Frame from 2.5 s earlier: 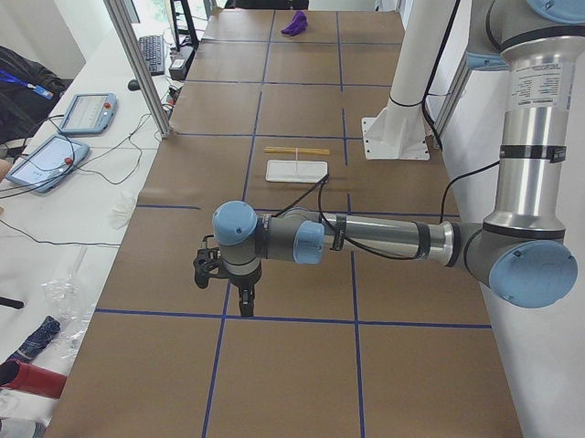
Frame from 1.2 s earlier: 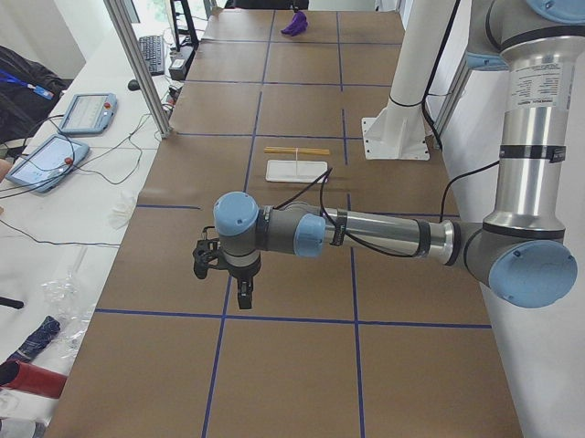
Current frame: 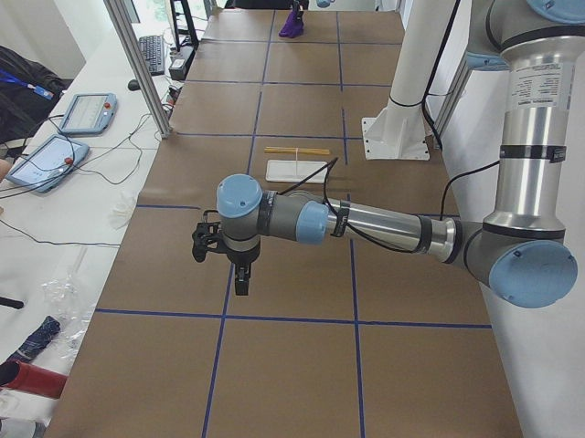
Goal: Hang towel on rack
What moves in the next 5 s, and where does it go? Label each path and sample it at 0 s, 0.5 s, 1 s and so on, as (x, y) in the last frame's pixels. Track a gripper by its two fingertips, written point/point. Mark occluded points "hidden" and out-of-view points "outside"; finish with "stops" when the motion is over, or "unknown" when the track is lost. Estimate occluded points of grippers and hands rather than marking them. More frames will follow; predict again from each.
purple towel: (292, 25) (274, 12) (263, 27) (254, 44) (245, 61) (251, 63) (258, 63) (264, 65) (269, 68) (271, 69) (270, 76)
robot's left gripper: (243, 291)/(247, 259) (228, 274)/(235, 244) (214, 234)/(221, 205) (199, 210)/(210, 185) (215, 165)/(221, 142) (240, 121)/(241, 97) (250, 98)/(247, 73) (250, 91)/(248, 66) (252, 89)/(250, 64) (252, 83)/(251, 71) (253, 76)/(253, 76)
robot's right gripper: (297, 26)/(296, 25) (279, 11)/(279, 11) (258, 9)/(257, 8) (247, 28)/(247, 27) (250, 58)/(249, 58) (257, 68)/(257, 68) (263, 65)/(262, 64) (269, 66)/(268, 65) (273, 65)/(273, 65) stops

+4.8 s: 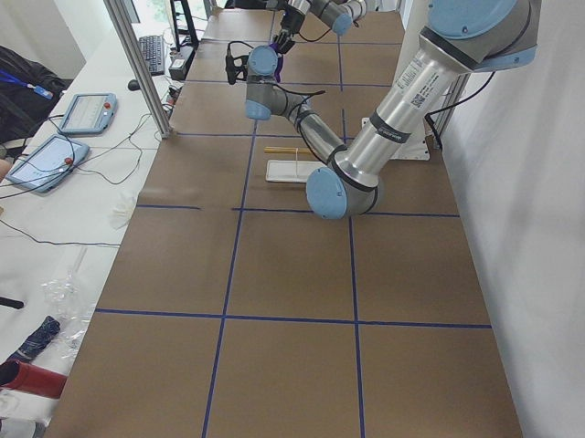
purple towel: (271, 70) (268, 89) (266, 107) (267, 101) (285, 94) (302, 96) (301, 114) (300, 132) (297, 145) (293, 157) (292, 160)
robot's left gripper: (252, 77)/(252, 76) (253, 76)/(253, 75) (255, 72)/(255, 72) (262, 57)/(262, 56) (279, 46)/(279, 45) (294, 63)/(294, 62) (304, 83)/(304, 82) (294, 108)/(294, 108) (278, 141)/(278, 141) (272, 174)/(271, 173) (276, 179)/(272, 167)
robot's right gripper: (274, 65)/(273, 65) (275, 65)/(272, 64) (280, 59)/(272, 56) (269, 35)/(265, 31) (271, 23)/(267, 15) (278, 10)/(273, 0) (277, 4)/outside stops

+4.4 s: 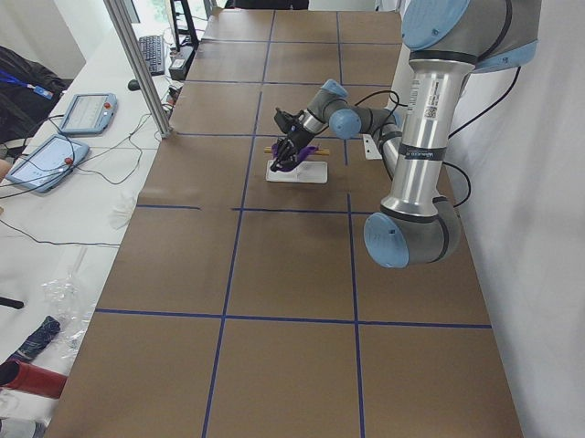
robot's left gripper: (272, 170)/(271, 170) (274, 179)/(271, 169) (274, 178)/(273, 164) (249, 190)/(258, 175) (225, 238)/(239, 217) (233, 306)/(246, 276) (251, 322)/(260, 289) (249, 319)/(254, 287) (244, 316)/(248, 283) stops

